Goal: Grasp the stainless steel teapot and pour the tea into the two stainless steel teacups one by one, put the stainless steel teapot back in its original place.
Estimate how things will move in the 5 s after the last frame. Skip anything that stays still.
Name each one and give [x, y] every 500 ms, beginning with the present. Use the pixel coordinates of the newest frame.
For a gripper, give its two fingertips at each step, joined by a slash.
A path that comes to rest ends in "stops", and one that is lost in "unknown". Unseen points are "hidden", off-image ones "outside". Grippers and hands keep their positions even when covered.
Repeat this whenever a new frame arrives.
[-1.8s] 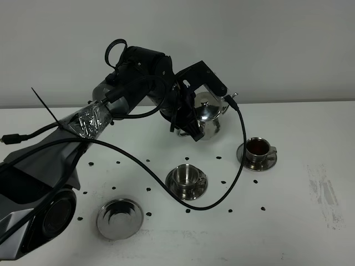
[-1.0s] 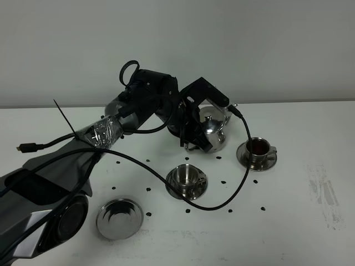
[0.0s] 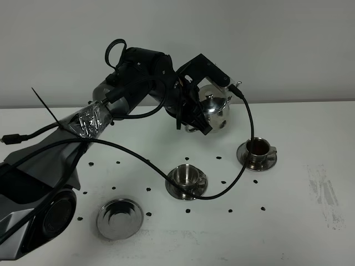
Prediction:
stainless steel teapot: [211, 110] [203, 104] [186, 108] [161, 121] [138, 142] [137, 142] [142, 136] [134, 146] [135, 145] [137, 144] [137, 143]
black robot gripper: [193, 117]/[197, 121] [185, 112]/[189, 116] [166, 116]/[171, 121] [139, 129]/[144, 133] [115, 147]/[119, 152] [114, 141]/[115, 146] [120, 132]/[120, 137] [115, 136]/[113, 142] [117, 135]/[115, 140] [120, 134]/[117, 139] [121, 132]/[118, 137]

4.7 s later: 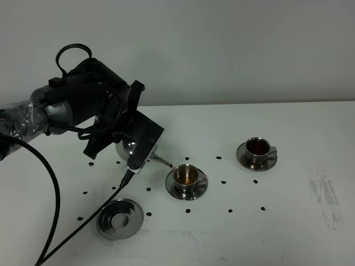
stainless steel teapot: [136, 144] [138, 142] [139, 139] [141, 137] [144, 136] [146, 136] [147, 136] [146, 140] [149, 137] [157, 130] [144, 129]
black robot gripper: [120, 133]/[116, 138] [122, 131]/[118, 136] [124, 129]/[120, 134] [126, 127]/[122, 131] [129, 126]/[125, 131] [132, 126]/[128, 130] [132, 126]/[128, 131] [129, 130]/[126, 134] [130, 129]/[128, 135] [135, 127]/[136, 132] [123, 136]/[127, 141]

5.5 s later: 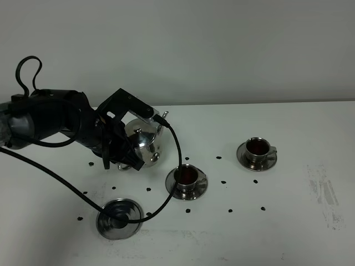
stainless steel teapot: [143, 144] [144, 152] [139, 157] [126, 158] [117, 192] [114, 208] [114, 214] [113, 213] stops
black robot gripper: [125, 154]/[130, 158] [127, 163]/[132, 167] [120, 167]/[125, 172] [104, 169]/[109, 174] [96, 204]/[101, 209] [94, 219]/[100, 224] [94, 225]/[99, 230] [93, 224]/[98, 228] [92, 222]/[97, 227] [91, 216]/[98, 225] [90, 210]/[99, 223]

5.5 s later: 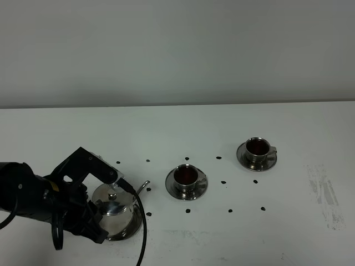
black robot gripper: [90, 203]/[100, 221] [90, 195]/[96, 217] [90, 187]/[92, 213] [86, 180]/[89, 203] [82, 175]/[87, 193] outside outside outside outside outside outside

